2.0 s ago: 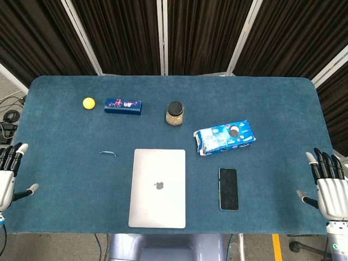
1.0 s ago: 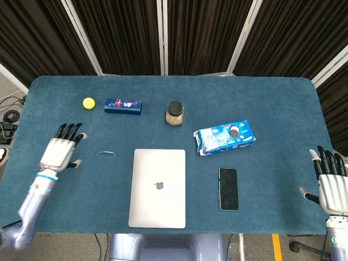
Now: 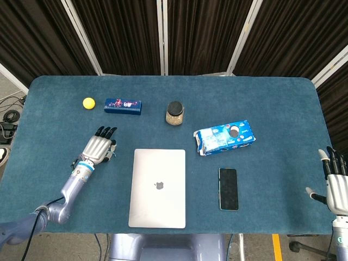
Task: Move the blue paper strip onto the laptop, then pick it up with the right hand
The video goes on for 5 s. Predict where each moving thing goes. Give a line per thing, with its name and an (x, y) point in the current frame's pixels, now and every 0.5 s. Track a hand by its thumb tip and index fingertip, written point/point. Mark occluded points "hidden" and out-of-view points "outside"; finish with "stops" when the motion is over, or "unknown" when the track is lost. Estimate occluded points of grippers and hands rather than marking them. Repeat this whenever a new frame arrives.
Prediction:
light blue paper strip: (108, 153) (111, 153) (134, 159) (146, 168) (147, 170) (147, 169) (147, 169) (147, 169) (147, 169) (147, 169) hidden
left robot hand: (111, 153)/(113, 150) (115, 153)/(117, 150) (137, 159)/(141, 153) (148, 169)/(154, 163) (147, 172)/(154, 164) (136, 159)/(149, 129) (97, 160)/(101, 122) (67, 166)/(63, 125) (61, 165)/(55, 124) (59, 162)/(52, 121) (59, 161)/(52, 119)
right robot hand: (307, 188)/(320, 150) (307, 188)/(320, 150) (308, 187)/(322, 149) (310, 187)/(325, 149) (311, 187)/(326, 149) (308, 188)/(322, 149) (297, 188)/(305, 151) (268, 182)/(263, 153) (210, 178)/(198, 161) (159, 178)/(151, 171) (148, 178)/(140, 175)

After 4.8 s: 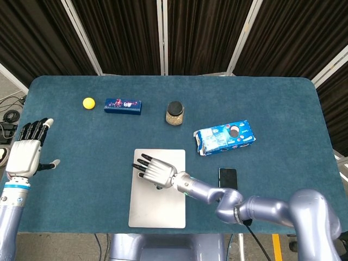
right robot hand: (148, 178)/(140, 175) (148, 178)/(141, 174) (150, 176)/(144, 171) (155, 167)/(150, 163) (159, 163)/(155, 158) (158, 165)/(154, 161) (160, 166)/(156, 163) (162, 167)/(158, 163) (162, 167)/(158, 164) (162, 166)/(157, 163) (162, 163)/(157, 157)

